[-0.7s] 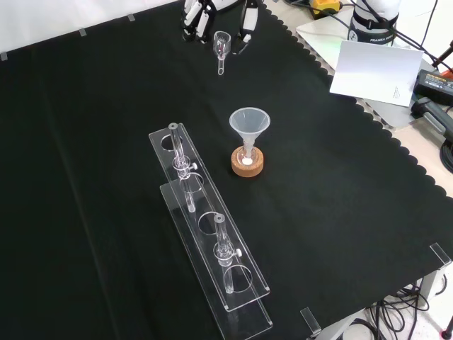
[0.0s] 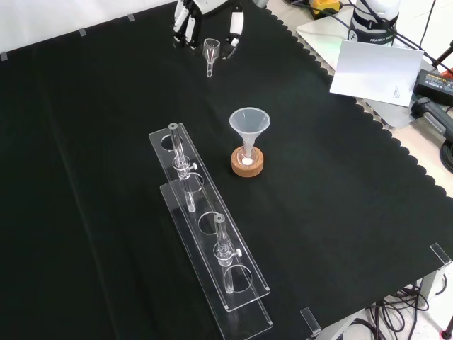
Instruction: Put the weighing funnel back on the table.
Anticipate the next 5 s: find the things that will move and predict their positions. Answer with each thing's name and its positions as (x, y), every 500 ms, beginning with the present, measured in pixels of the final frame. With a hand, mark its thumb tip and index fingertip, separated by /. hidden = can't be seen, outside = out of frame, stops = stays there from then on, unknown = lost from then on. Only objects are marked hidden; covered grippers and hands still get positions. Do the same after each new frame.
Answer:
clear glass weighing funnel: (211, 54) (199, 64) (186, 75) (175, 87) (169, 104) (169, 128) (172, 137) (172, 140) (171, 142) (171, 144) (170, 146)
white and black robot hand: (223, 58)/(197, 52) (211, 68)/(185, 64) (199, 79)/(173, 75) (188, 90)/(162, 87) (182, 106)/(156, 105) (182, 128)/(156, 129) (186, 136)/(159, 138) (186, 139)/(159, 141) (185, 141)/(159, 143) (185, 140)/(156, 144) (189, 139)/(150, 147)

